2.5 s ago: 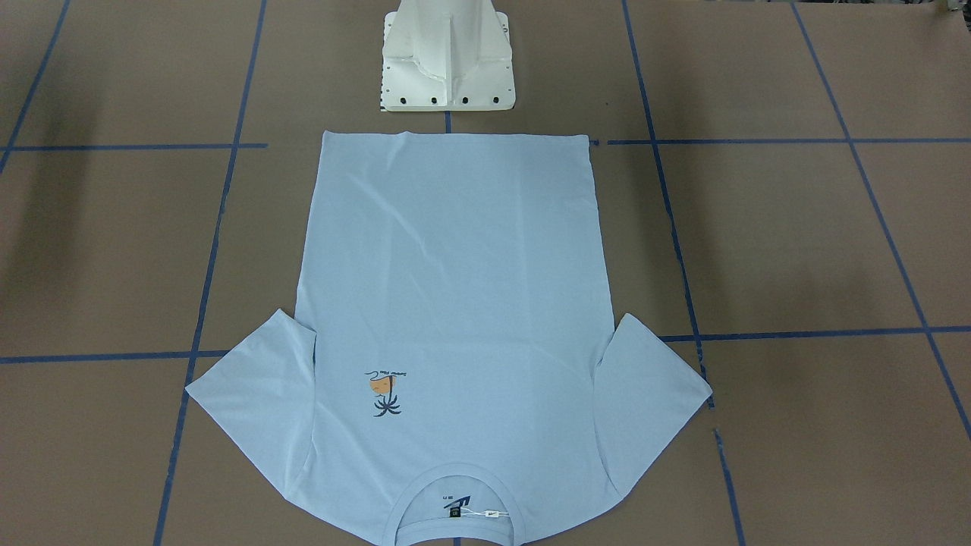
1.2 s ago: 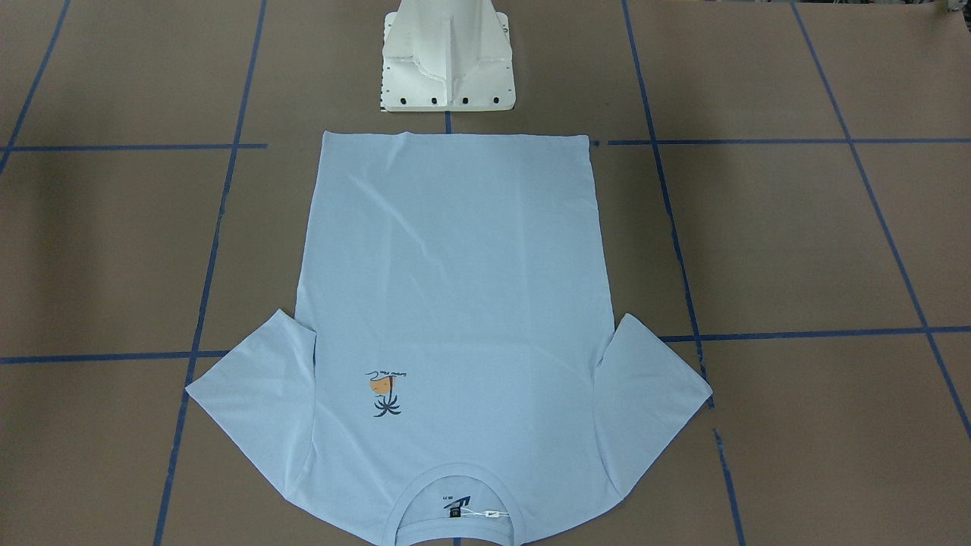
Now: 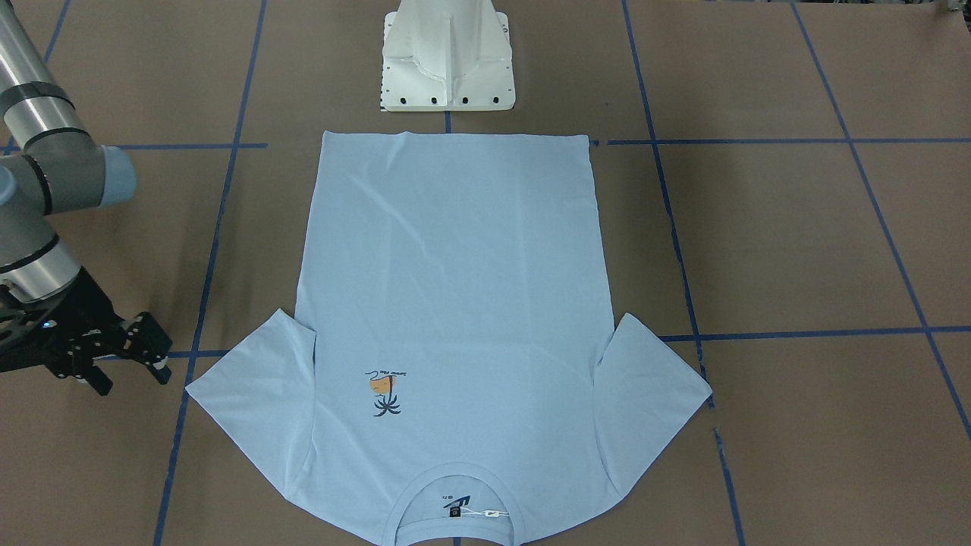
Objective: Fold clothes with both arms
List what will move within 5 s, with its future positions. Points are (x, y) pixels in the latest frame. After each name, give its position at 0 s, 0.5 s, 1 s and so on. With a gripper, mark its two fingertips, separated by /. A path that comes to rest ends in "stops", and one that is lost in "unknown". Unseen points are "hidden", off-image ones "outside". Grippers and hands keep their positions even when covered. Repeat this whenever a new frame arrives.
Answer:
robot's left gripper: outside outside outside outside outside outside outside outside outside outside/(930, 249) (863, 354)/(805, 340)
robot's right gripper: (159, 378)/(101, 390) (212, 384)/(169, 391) (209, 387)/(176, 392) (194, 391)/(193, 391) (216, 398)/(215, 398) (307, 396)/(307, 396) (369, 380)/(369, 380) (394, 384)/(378, 383) (401, 401)/(341, 395) (285, 407)/(208, 411) (97, 386)/(10, 406)

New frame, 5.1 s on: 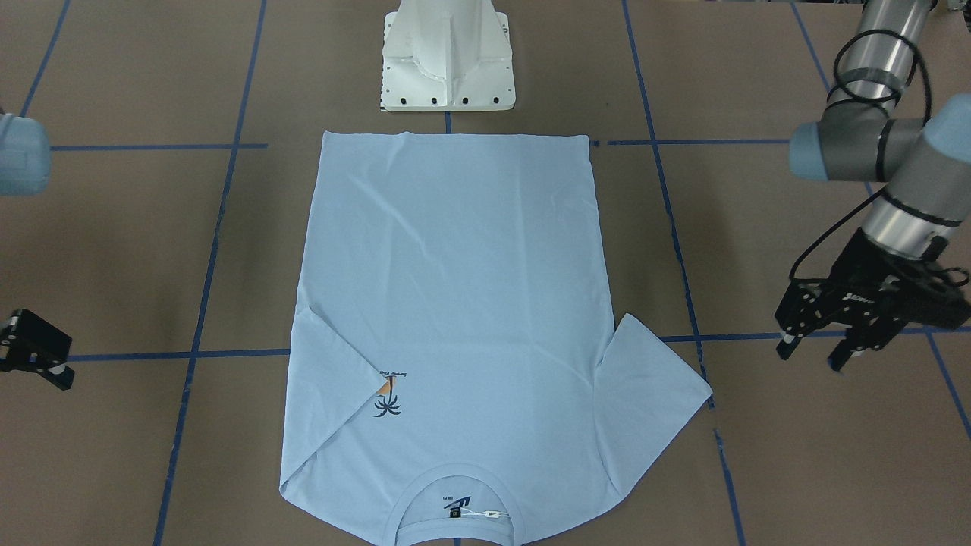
robot's left gripper: (828, 368)/(779, 357) (741, 404)/(711, 401) (714, 400)/(689, 398) (712, 398)/(691, 395) (696, 392)/(687, 391) (676, 393)/(674, 393) (619, 402)/(618, 402) (558, 391)/(557, 391) (543, 386)/(535, 385) (562, 355)/(504, 346) (581, 292)/(523, 278)
robot's right gripper: (69, 382)/outside (10, 370)/outside (6, 366)/outside (6, 365)/outside (7, 365)/outside (7, 366)/outside (6, 366)/outside (6, 366)/outside (7, 365)/outside (67, 350)/outside (188, 263)/(125, 268)

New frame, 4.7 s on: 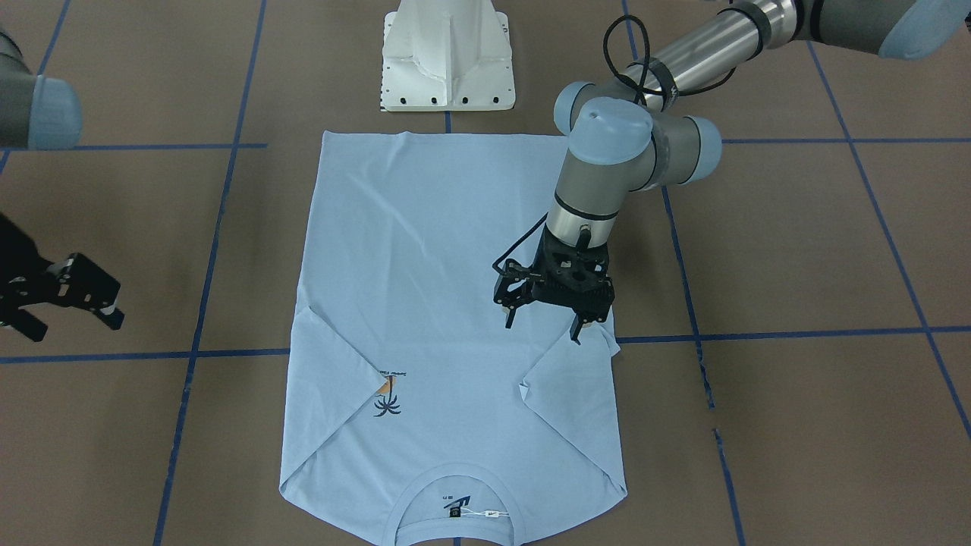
robot's left gripper: (570, 336)/(510, 324) (585, 262)/(530, 247) (600, 199)/(550, 187) (611, 171)/(570, 171) (601, 157)/(570, 159) (590, 144)/(561, 146) (589, 143)/(562, 145) (591, 143)/(564, 146) (585, 145)/(569, 147) (576, 145)/(575, 145) (567, 137)/(567, 137)
robot's right gripper: (118, 324)/(46, 335) (216, 228)/(158, 230) (287, 162)/(241, 157) (313, 141)/(278, 135) (315, 140)/(280, 134) (316, 140)/(281, 134) (317, 140)/(282, 134) (318, 140)/(283, 134) (318, 140)/(283, 134) (324, 136)/(289, 131) (346, 137)/(320, 130)

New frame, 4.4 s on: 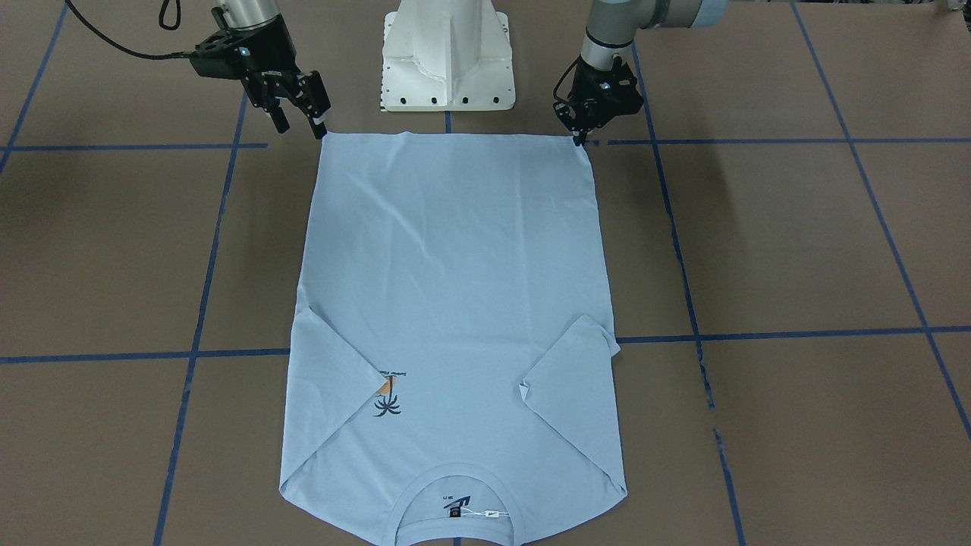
light blue T-shirt: (454, 343) (453, 343) (452, 343) (452, 343) (452, 343) (452, 343) (452, 342) (451, 341) (447, 305) (443, 263) (439, 226)
robot's left gripper: (580, 146)/(574, 146) (569, 140)/(569, 140) (561, 128)/(561, 128) (561, 126)/(560, 126) (561, 127)/(560, 127) (560, 126)/(560, 126) (559, 125)/(559, 125) (558, 124)/(558, 124) (561, 79)/(561, 79) (582, 5)/(581, 5) (600, 62)/(599, 62)
robot's right gripper: (322, 138)/(287, 132) (343, 135)/(316, 129) (343, 151)/(319, 142) (343, 148)/(320, 139) (341, 143)/(318, 134) (339, 143)/(318, 134) (335, 143)/(321, 138) (324, 135)/(323, 134) (311, 70)/(311, 69) (291, 24)/(291, 23) (280, 48)/(279, 47)

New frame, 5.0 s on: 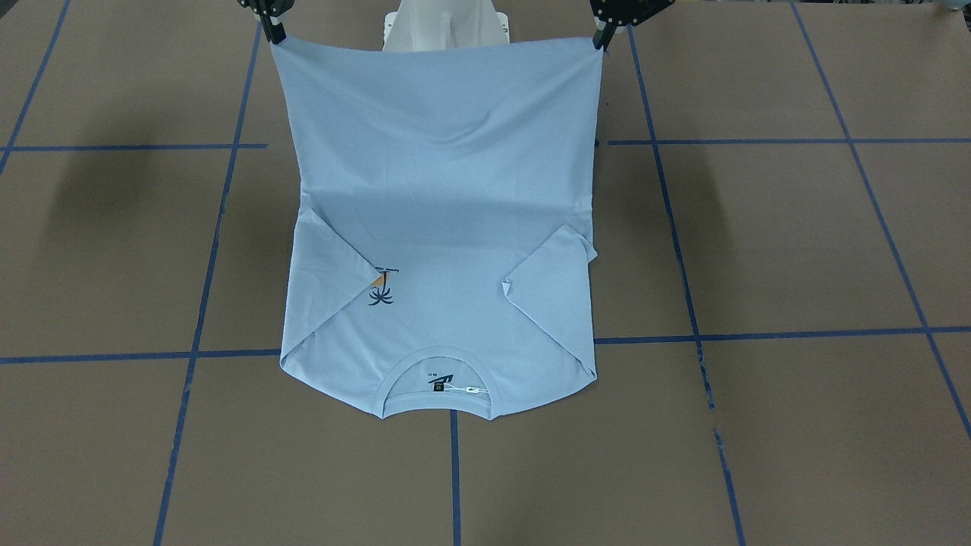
light blue T-shirt: (439, 223) (439, 259) (440, 296) (441, 304) stops
robot's left gripper: (599, 55)/(598, 55) (611, 144)/(610, 144) (616, 242)/(615, 242) (604, 335)/(603, 335) (605, 363)/(604, 363) (604, 366)/(603, 366) (628, 326)/(581, 318) (624, 252)/(573, 239) (612, 233)/(574, 226) (595, 225)/(570, 221) (595, 226)/(575, 223)
robot's right gripper: (279, 44)/(278, 43) (281, 106)/(281, 106) (283, 216)/(282, 215) (278, 300)/(277, 299) (284, 334)/(283, 334) (285, 338)/(282, 336) (292, 346)/(254, 333) (298, 345)/(243, 330) stops

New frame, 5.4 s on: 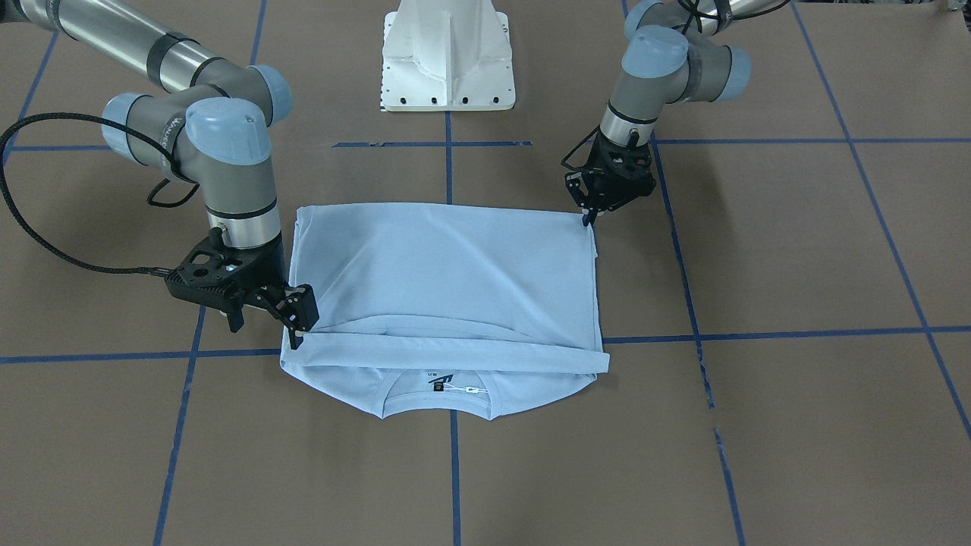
light blue T-shirt: (442, 305) (482, 330) (523, 355) (563, 380) (564, 381) (564, 381) (564, 381) (561, 379) (532, 360) (502, 341) (475, 323)
robot's left gripper: (587, 226)/(585, 226) (617, 244)/(616, 244) (693, 355)/(692, 355) (735, 464)/(734, 464) (751, 466)/(698, 458) (738, 437)/(670, 422) (730, 432)/(664, 416) (723, 425)/(658, 410) (719, 421)/(655, 406) (709, 413)/(646, 398) (705, 409)/(643, 394)
robot's right gripper: (296, 345)/(241, 330) (296, 345)/(241, 330) (298, 345)/(243, 330) (302, 345)/(247, 330) (359, 338)/(304, 329) (413, 349)/(374, 335) (434, 336)/(403, 324) (438, 330)/(413, 320) (426, 324)/(425, 324) (406, 302)/(405, 302) (376, 218)/(375, 218)

